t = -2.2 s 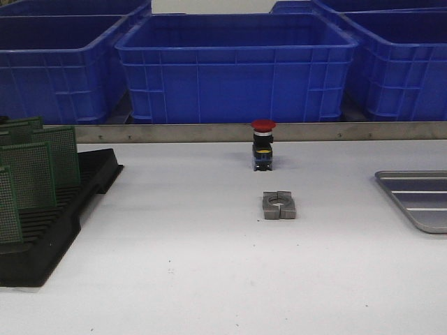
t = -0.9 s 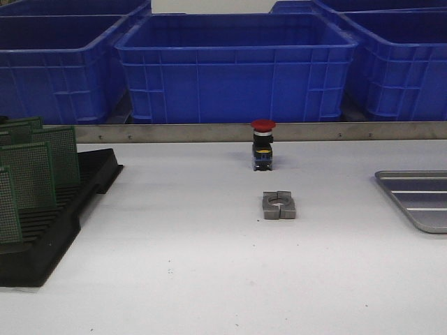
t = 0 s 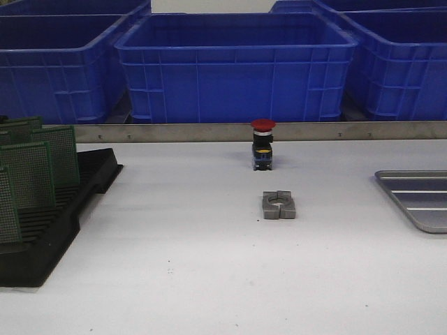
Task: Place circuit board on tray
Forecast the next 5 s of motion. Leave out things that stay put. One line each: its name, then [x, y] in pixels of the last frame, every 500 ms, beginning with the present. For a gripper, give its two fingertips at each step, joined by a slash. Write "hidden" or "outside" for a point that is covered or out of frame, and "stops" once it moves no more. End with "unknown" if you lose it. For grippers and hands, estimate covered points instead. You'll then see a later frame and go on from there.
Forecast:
green perforated circuit board: [8, 207] [8, 207] [8, 207] [7, 223] [10, 178] [121, 143] [259, 114] [269, 126] stops
robot's left gripper: outside [2, 176]/outside [11, 196]/outside outside outside [120, 45]/[120, 45] [305, 92]/[305, 92] [316, 104]/[316, 104] stops
robot's right gripper: outside outside outside outside outside outside outside outside outside outside [316, 126]/[338, 106]

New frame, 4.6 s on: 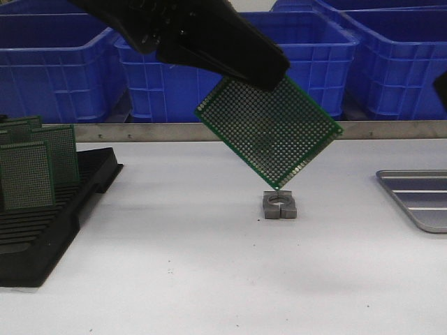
green perforated circuit board: [269, 126] [269, 126] [269, 126] [336, 128] [404, 130] [441, 154] [432, 198] stops
green perforated circuit board: [27, 176] [27, 176] [27, 176] [27, 176] [27, 176] [27, 176] [27, 176] [27, 176] [27, 176] [25, 175] [25, 154]
robot's left gripper: [316, 104]/[316, 104] [316, 104]/[316, 104] [315, 104]/[316, 104] [315, 71]/[323, 84] [222, 19]/[225, 24] [219, 18]/[222, 23] [212, 20]/[214, 24] [66, 79]/[53, 103] [45, 120]/[31, 146] [39, 167]/[26, 189] [28, 174]/[27, 175]
robot's right gripper: [430, 98]/outside [293, 123]/[316, 106] [257, 146]/[263, 144] [259, 148]/[260, 148] [409, 112]/[410, 112] outside [445, 165]/outside outside outside outside outside

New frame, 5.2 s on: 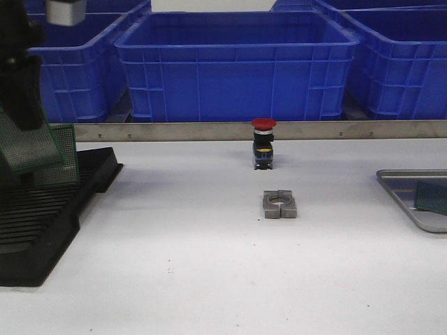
green perforated circuit board: [26, 140] [155, 77] [243, 93] [267, 95] [305, 95] [426, 129] [427, 189] [424, 194] stops
robot's left gripper: [34, 130]/[33, 131] [170, 59]/[170, 60] [285, 81]/[286, 81] [291, 84]/[291, 85] [258, 71]/[261, 92] [235, 69]/[242, 85] [235, 73]/[241, 86] [177, 65]/[177, 66] outside outside outside
robot's right gripper: outside [351, 81]/[361, 67] [263, 132]/[269, 105] [261, 134]/[262, 134] [308, 137]/[308, 137] [445, 164]/[446, 164] [441, 178]/outside outside outside outside outside

